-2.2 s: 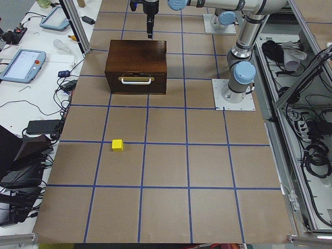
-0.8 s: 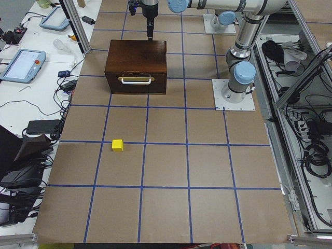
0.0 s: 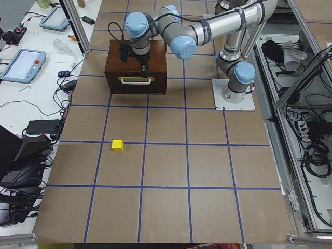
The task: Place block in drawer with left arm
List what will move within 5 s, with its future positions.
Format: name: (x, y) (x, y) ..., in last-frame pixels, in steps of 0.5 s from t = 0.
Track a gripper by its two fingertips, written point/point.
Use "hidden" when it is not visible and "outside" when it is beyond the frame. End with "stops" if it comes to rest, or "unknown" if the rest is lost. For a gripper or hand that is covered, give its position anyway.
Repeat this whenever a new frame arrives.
black robot gripper: (144, 78)/(145, 68) (139, 89)/(140, 79) (136, 97)/(137, 87) (137, 98)/(138, 88) (137, 99)/(137, 88) (136, 99)/(137, 89) (135, 99)/(136, 89) (134, 99)/(135, 90) (134, 101)/(134, 91) (133, 102)/(133, 93) (132, 105)/(133, 95)

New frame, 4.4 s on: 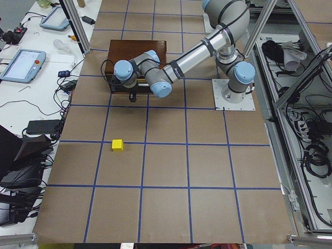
wooden drawer with white handle: (136, 74) (136, 76) (136, 79) (136, 81) (137, 84) (137, 86) stops
black robot gripper: (133, 102)/(133, 92) (132, 105)/(133, 95) (133, 108)/(133, 98) (134, 111)/(134, 102) (134, 115)/(135, 105) (135, 118)/(136, 108) (136, 120)/(136, 109) (136, 119)/(136, 109) (133, 118)/(134, 107) (129, 117)/(132, 107) (119, 129)/(131, 118)

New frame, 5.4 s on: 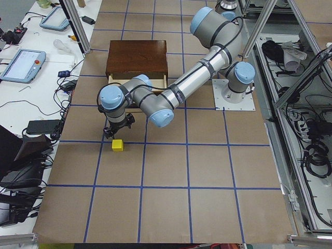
black robot gripper: (109, 138)/(129, 128) (109, 142)/(128, 136) (108, 146)/(128, 143) (108, 146)/(127, 144) (109, 145)/(126, 144) (109, 146)/(126, 145) (110, 147)/(125, 145) (111, 147)/(125, 146) (111, 147)/(124, 146) (111, 145)/(123, 144) (110, 142)/(123, 141)

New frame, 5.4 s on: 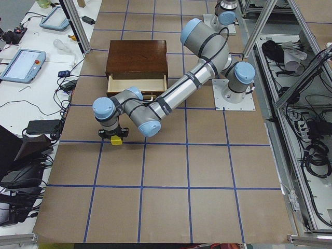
yellow block: (116, 139) (122, 120) (128, 102) (134, 83) (134, 83) (135, 84) (135, 84) (136, 85) stops
black robot gripper: (110, 140)/(122, 139) (116, 121)/(128, 120) (122, 102)/(134, 101) (128, 84)/(140, 83) (129, 83)/(140, 82) (129, 84)/(141, 83) (130, 84)/(141, 84) (129, 77)/(143, 75) (128, 68)/(145, 66) (128, 59)/(147, 56) (133, 50)/(147, 45)

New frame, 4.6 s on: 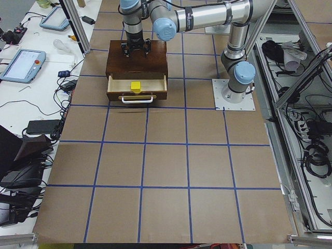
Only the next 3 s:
black robot gripper: (128, 57)/(147, 54) (133, 48)/(147, 43) (139, 40)/(147, 32) (143, 38)/(146, 30) (146, 37)/(148, 29) (149, 36)/(150, 28) (150, 36)/(151, 27)

